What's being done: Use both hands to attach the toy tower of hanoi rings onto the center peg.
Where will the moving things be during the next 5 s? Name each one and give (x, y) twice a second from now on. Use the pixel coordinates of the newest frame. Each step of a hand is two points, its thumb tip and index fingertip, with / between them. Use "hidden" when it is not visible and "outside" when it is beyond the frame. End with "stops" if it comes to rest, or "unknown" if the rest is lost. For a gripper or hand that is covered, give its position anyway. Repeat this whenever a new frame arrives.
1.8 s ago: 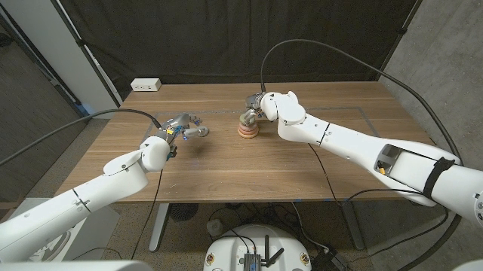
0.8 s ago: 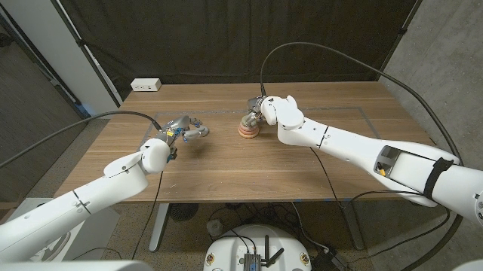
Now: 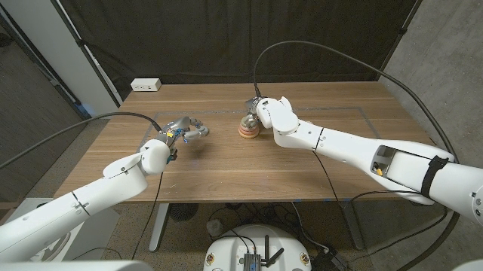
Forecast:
left hand: (207, 129)/(202, 126) (207, 129)/(203, 126) (207, 129)/(203, 126) (207, 129)/(203, 126) (207, 129)/(203, 126) (206, 130)/(202, 125) (206, 130)/(201, 124) (206, 130)/(201, 122) (206, 130)/(202, 120) (207, 129)/(204, 118) (207, 128)/(205, 116)
right hand: (248, 126)/(249, 116) (248, 126)/(249, 116) (247, 126)/(249, 116) (247, 125)/(249, 115) (247, 124)/(250, 115) (250, 123)/(253, 112) (254, 120)/(258, 109) (260, 116)/(264, 106) (269, 114)/(272, 103) (279, 114)/(281, 101) (289, 115)/(292, 101)

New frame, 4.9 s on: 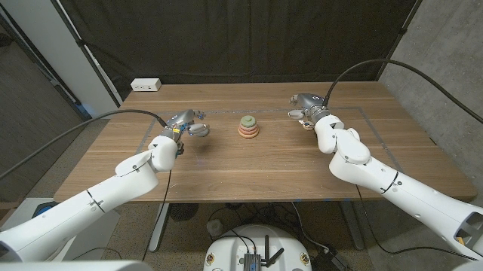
left hand: (207, 128)/(205, 116) (207, 128)/(205, 116) (207, 128)/(205, 115) (207, 126)/(204, 113) (202, 125)/(200, 112) (198, 125)/(196, 111) (195, 126)/(194, 112) (195, 127)/(195, 113) (196, 129)/(197, 116) (198, 132)/(200, 119) (200, 135)/(203, 123)
right hand: (288, 114)/(291, 101) (294, 116)/(296, 103) (299, 118)/(301, 105) stops

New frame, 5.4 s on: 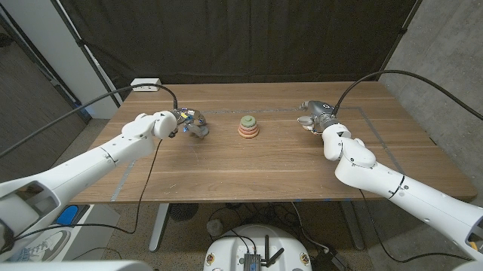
blue-gray ring: (202, 131) (202, 131) (202, 131) (201, 131) (200, 133) (198, 132) (198, 127) (198, 122) (198, 118) (201, 115) (205, 113)
left hand: (202, 137)/(204, 125) (203, 138)/(204, 126) (203, 138)/(203, 126) (203, 138)/(202, 127) (201, 139)/(201, 128) (200, 139)/(200, 127) (199, 133)/(201, 122) (199, 127)/(201, 117) (197, 123)/(201, 113) (199, 121)/(204, 111) (204, 119)/(208, 109)

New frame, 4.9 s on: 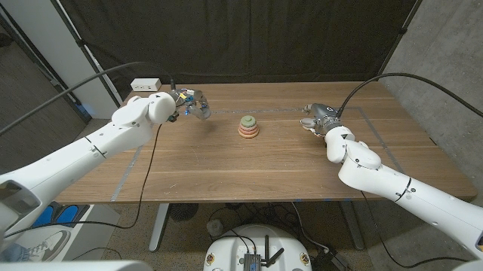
blue-gray ring: (204, 114) (210, 112) (216, 111) (224, 110) (232, 110) (238, 109) (243, 110) (245, 112) (247, 114) (248, 117) (248, 118)
left hand: (203, 119)/(207, 109) (209, 118)/(213, 108) (215, 117)/(220, 106) (222, 116)/(227, 106) (230, 116)/(235, 105) (236, 115)/(242, 105) (240, 116)/(247, 106) (242, 118)/(249, 107) (244, 120)/(251, 109) stops

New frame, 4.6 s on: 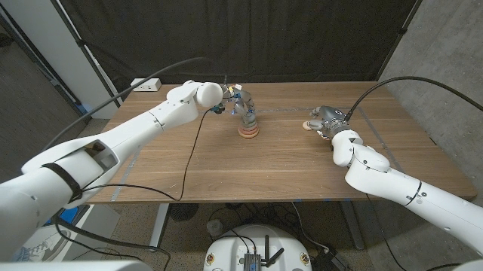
left hand: (246, 123)/(252, 112) (246, 123)/(252, 112) (246, 123)/(252, 113) (245, 123)/(252, 113) (244, 123)/(252, 112) (242, 123)/(250, 112) (238, 121)/(245, 111) (232, 121)/(238, 111) (224, 123)/(227, 111) (216, 125)/(219, 113) (210, 126)/(212, 114)

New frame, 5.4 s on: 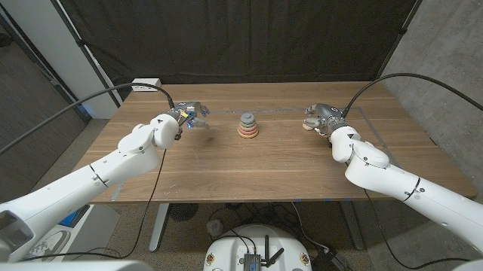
left hand: (207, 126)/(208, 113) (204, 126)/(204, 112) (200, 127)/(198, 114) stops

